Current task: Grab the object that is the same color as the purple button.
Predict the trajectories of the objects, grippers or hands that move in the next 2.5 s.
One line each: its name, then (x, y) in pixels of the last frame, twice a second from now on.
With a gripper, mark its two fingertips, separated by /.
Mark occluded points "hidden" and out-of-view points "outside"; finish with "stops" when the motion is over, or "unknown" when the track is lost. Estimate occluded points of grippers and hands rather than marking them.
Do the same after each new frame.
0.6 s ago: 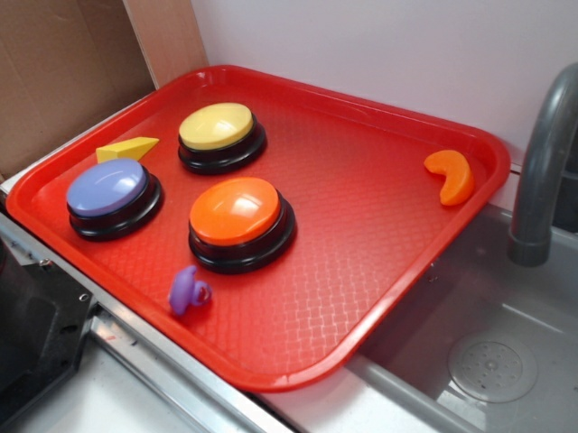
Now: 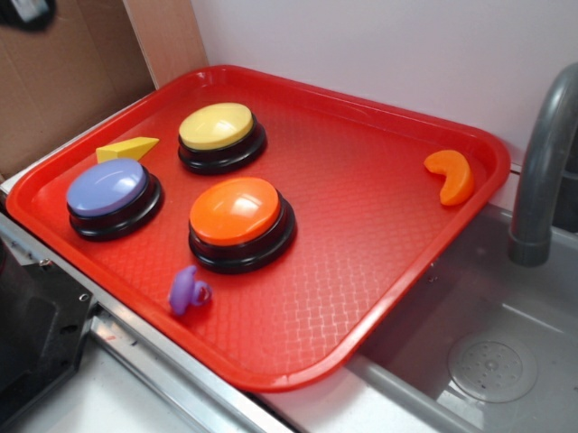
small purple toy: (189, 290) (189, 290) (189, 290) (189, 290) (196, 235) (202, 180)
robot's right gripper: outside/(37, 17) (91, 143)/(144, 155) (143, 234)/(204, 256) (160, 294)/(220, 321) (172, 294)/(212, 313) (191, 161)/(224, 176)

